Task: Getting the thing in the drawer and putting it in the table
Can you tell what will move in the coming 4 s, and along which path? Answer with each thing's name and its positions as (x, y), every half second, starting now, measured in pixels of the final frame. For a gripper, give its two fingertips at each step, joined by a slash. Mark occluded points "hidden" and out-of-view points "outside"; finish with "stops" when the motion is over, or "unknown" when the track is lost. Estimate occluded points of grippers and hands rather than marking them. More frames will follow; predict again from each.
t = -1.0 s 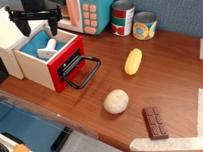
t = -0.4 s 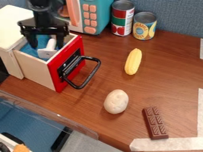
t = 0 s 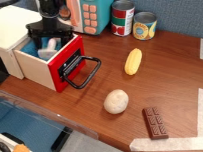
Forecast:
white T-shaped plastic piece: (49, 50) (57, 48) (58, 45) (51, 43) (64, 55) (103, 87) (140, 95) (151, 86) (148, 82)
red-fronted wooden drawer with black handle: (54, 58) (59, 56) (61, 55) stops
black robot gripper: (39, 50)/(64, 49) (49, 46)/(69, 45) (52, 43)/(64, 43) (45, 40)/(58, 40) (58, 50)/(72, 51) (98, 79)/(112, 83) (136, 89)/(149, 92) (144, 81)/(160, 85) (131, 73)/(154, 77)

